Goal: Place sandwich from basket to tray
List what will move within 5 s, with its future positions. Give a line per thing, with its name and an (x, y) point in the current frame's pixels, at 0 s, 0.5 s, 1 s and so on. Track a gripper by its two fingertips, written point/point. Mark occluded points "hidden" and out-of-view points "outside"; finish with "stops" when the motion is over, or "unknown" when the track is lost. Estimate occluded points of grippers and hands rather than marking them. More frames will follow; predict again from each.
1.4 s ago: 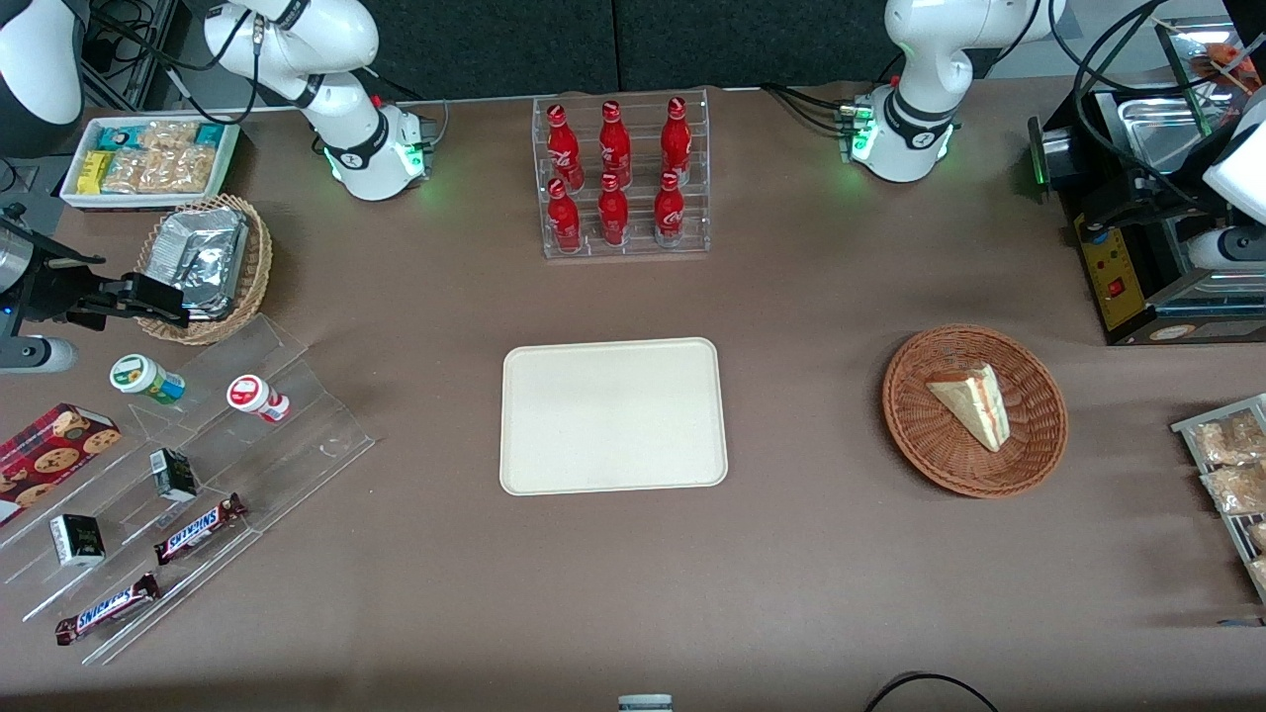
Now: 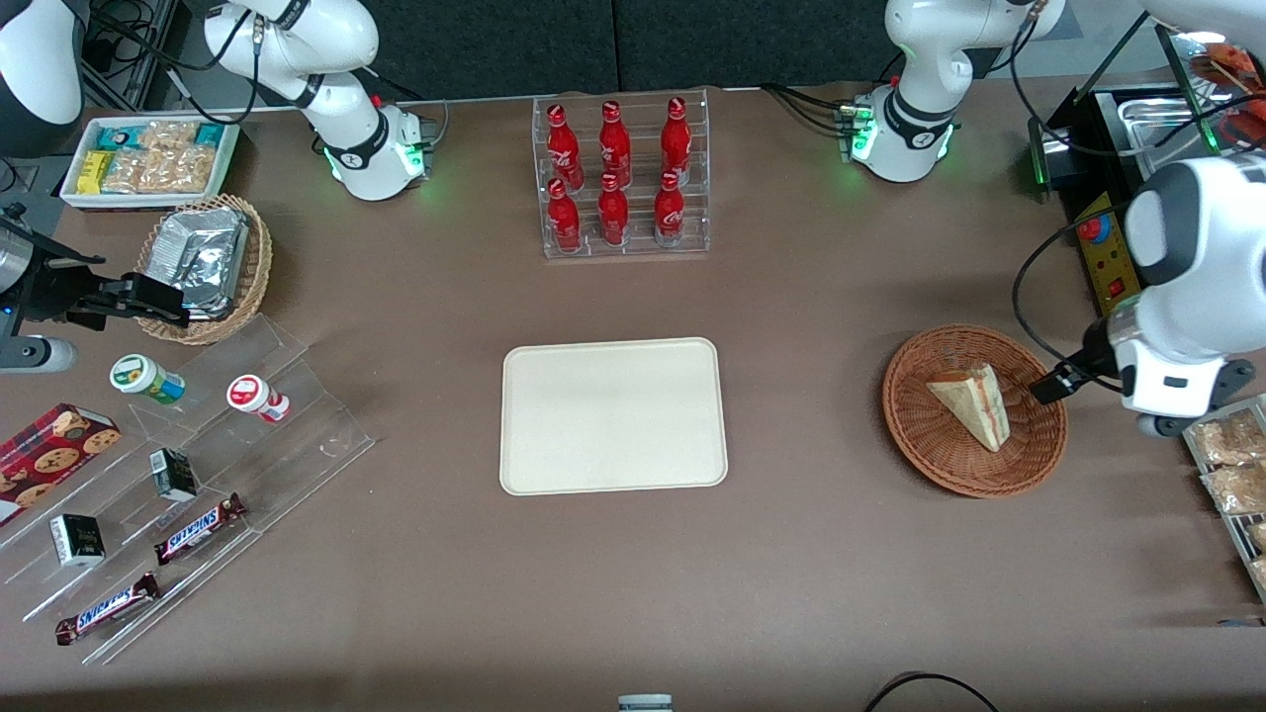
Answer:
triangular sandwich: (973, 405) (973, 405) (973, 405) (973, 405) (973, 405) (973, 404) (944, 401) (847, 394) (735, 393) (670, 394) (648, 395)
gripper: (1036, 390)/(1086, 352) (991, 393)/(1029, 356) (979, 398)/(1012, 363) (966, 403)/(998, 369) (960, 401)/(987, 373) (960, 398)/(970, 387) (958, 380)/(966, 374) (833, 356)/(843, 352) (728, 367)/(737, 365) (662, 374)/(671, 372) (640, 372)/(649, 371)

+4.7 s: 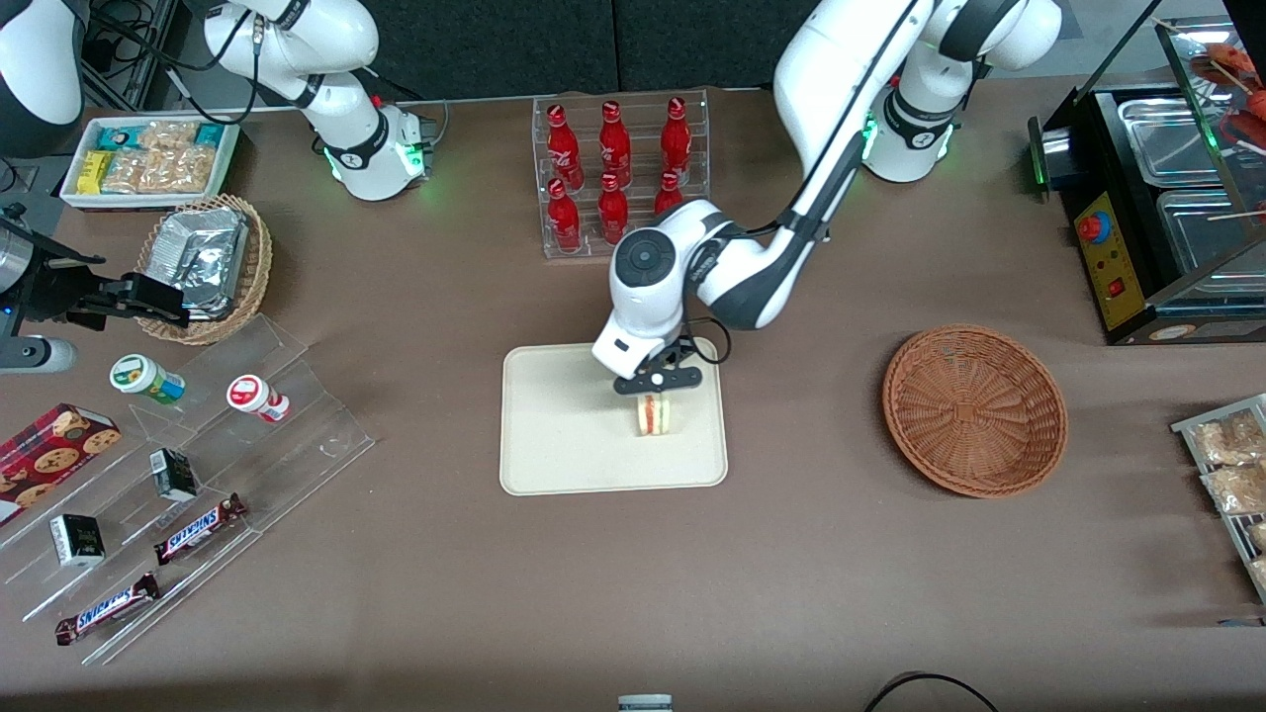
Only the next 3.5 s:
gripper: (649, 372)/(658, 371) (641, 374)/(650, 373) (634, 380)/(664, 375) (657, 374)/(714, 359) (761, 354)/(824, 324) (906, 354)/(974, 319) (1024, 330)/(1094, 298) (1029, 292)/(1106, 273)

